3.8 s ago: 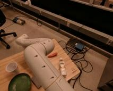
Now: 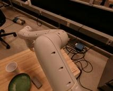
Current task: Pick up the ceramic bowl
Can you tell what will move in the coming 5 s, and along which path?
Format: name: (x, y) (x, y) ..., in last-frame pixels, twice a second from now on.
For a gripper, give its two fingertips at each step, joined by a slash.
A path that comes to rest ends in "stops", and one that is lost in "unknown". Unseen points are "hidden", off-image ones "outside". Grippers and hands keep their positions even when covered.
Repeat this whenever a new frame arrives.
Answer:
robot's right gripper: (34, 52)/(37, 51) (33, 53)/(40, 50) (25, 60)/(36, 54) (22, 65)/(33, 57) (25, 69)/(34, 59) (25, 71)/(31, 60) (27, 69)/(30, 62) (27, 68)/(29, 63) (21, 75)/(25, 64) (19, 78)/(23, 67) (22, 70)/(23, 65)

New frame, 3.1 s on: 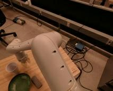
robot's right gripper: (27, 68)/(30, 63) (26, 69)/(29, 63) (20, 76)/(25, 65) (19, 77)/(23, 67) (22, 69)/(23, 65) (20, 69)/(22, 65) (20, 73)/(24, 62) (21, 75)/(25, 64) (22, 77)/(26, 65) (24, 77)/(28, 67) (25, 75)/(28, 69)

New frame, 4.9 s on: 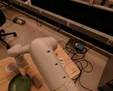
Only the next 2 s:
green ceramic bowl: (20, 85) (21, 81) (23, 79) (23, 75) (23, 75)
robot's right gripper: (25, 76)/(28, 69) (26, 73)/(26, 71) (26, 71)/(26, 71) (26, 66)/(26, 65) (26, 65)/(26, 65)

